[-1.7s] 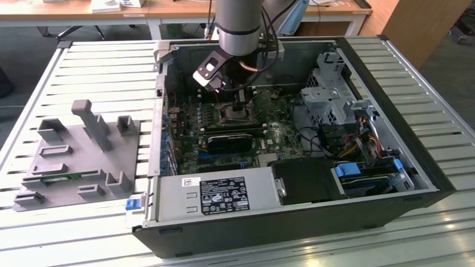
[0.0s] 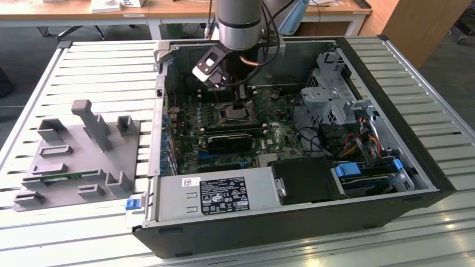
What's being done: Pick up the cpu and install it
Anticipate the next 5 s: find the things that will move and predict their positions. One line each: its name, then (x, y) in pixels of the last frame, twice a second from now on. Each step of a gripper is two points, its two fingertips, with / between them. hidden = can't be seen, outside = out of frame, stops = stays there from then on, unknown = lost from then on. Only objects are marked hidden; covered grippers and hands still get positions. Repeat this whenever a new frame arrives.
gripper: (237, 115)/(237, 115) (238, 114)/(237, 114) (238, 113)/(238, 113) (238, 111)/(238, 110) (238, 105)/(238, 105) (238, 100)/(238, 100) (239, 103)/(239, 102) (243, 103)/(243, 103) (248, 102)/(248, 102) (250, 101)/(250, 101) (253, 101)/(253, 101)

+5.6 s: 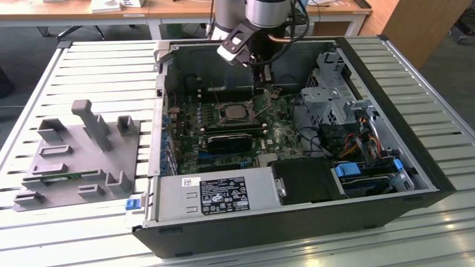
gripper: (257, 101)/(257, 100) (260, 101)/(260, 101) (262, 101)/(262, 100) (264, 100)/(264, 100) (267, 100)/(267, 100) (269, 100)/(269, 100) (271, 100)/(271, 100) (272, 100)/(272, 100) stops

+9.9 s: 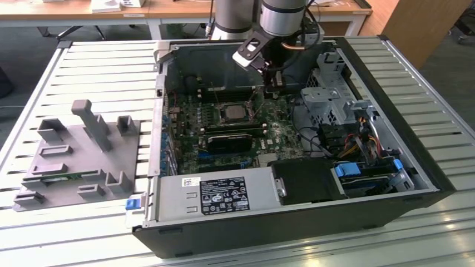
gripper: (266, 104)/(266, 104) (266, 104)/(266, 104) (265, 104)/(265, 104) (265, 104)/(265, 104) (263, 104)/(263, 104) (263, 105)/(262, 104) (262, 105)/(262, 104) (261, 105)/(261, 105) (260, 105)/(260, 105) (258, 106)/(258, 106) (256, 106)/(256, 106)

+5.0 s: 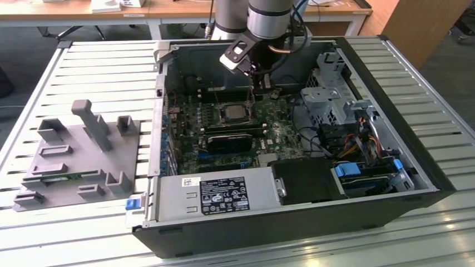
metal CPU socket load plate: (249, 100) (248, 100) (246, 100) (245, 101) (244, 101) (243, 102) (242, 102) (240, 103) (239, 104) stops
gripper: (256, 106)/(256, 106) (254, 106)/(254, 106) (251, 107)/(251, 107) (248, 108)/(248, 108) (247, 108)/(247, 108) (245, 110)/(245, 109) (242, 111)/(241, 111) (238, 112)/(238, 111) (236, 112)/(236, 112) (233, 113)/(233, 113) (230, 114)/(230, 114)

